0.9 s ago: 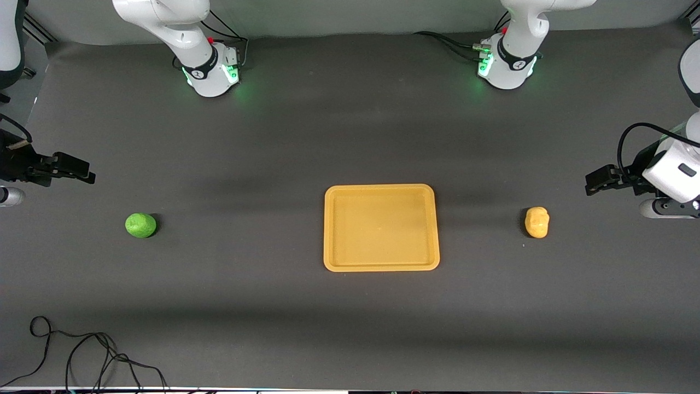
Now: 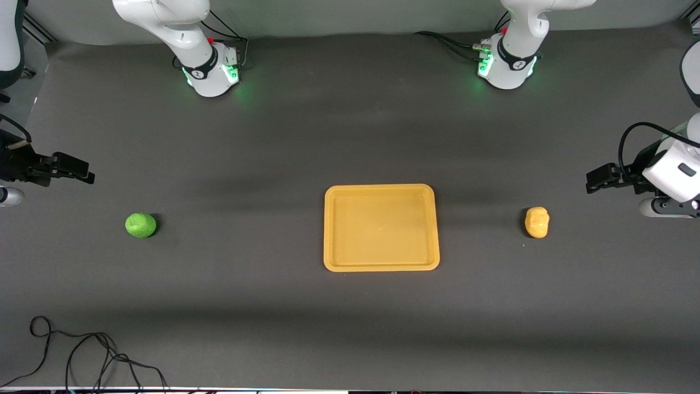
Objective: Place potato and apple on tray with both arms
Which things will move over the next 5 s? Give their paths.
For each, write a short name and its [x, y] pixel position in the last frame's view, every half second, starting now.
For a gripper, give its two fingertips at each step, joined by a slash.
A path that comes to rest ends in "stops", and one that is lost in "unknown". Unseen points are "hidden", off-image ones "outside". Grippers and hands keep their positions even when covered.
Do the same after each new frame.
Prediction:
yellow potato: [537, 222] [537, 222] [537, 222] [539, 222] [541, 221] [521, 219] [464, 219] [420, 223] stops
robot's left gripper: [590, 189]/[634, 190] [581, 205]/[621, 207] [549, 207]/[583, 211] [535, 219]/[560, 223] [532, 223]/[551, 226] [528, 218]/[548, 220] [443, 221]/[463, 219] [408, 224]/[426, 221] [404, 227]/[433, 223] [457, 207]/[491, 203] [537, 187]/[572, 186]
robot's right gripper: [51, 182]/[92, 180] [50, 182]/[91, 180] [47, 180]/[88, 178] [47, 181]/[88, 179] [48, 182]/[88, 180] [48, 182]/[89, 180] [42, 186]/[82, 185] [0, 172]/[40, 168] [29, 188]/[67, 182] [86, 212]/[118, 207] [114, 222]/[143, 218]

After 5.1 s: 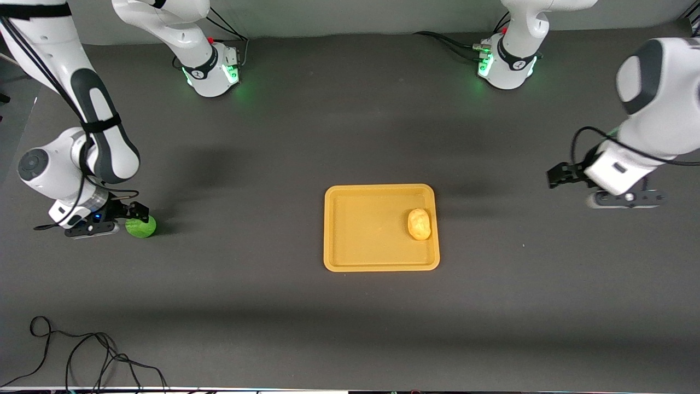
green apple: [140, 225] [139, 225] [113, 239] [163, 234] [234, 225] [320, 208] [372, 207] [374, 222] stops
robot's left gripper: [552, 185]/[588, 184] [597, 178]/[640, 177] [617, 173]/[663, 169] [627, 171]/[676, 168] [617, 165]/[665, 163] [619, 165]/[667, 163] [617, 169]/[665, 167] [612, 177]/[659, 175] [626, 179]/[675, 176] stops
robot's right gripper: [116, 224]/[145, 220] [125, 225]/[148, 221] [105, 239]/[128, 234] [71, 245]/[98, 238] [169, 233]/[199, 231] [310, 203]/[338, 206] [357, 209]/[381, 211] [361, 222]/[383, 224] [358, 223]/[385, 227] [347, 206]/[380, 213] [244, 188]/[286, 194]

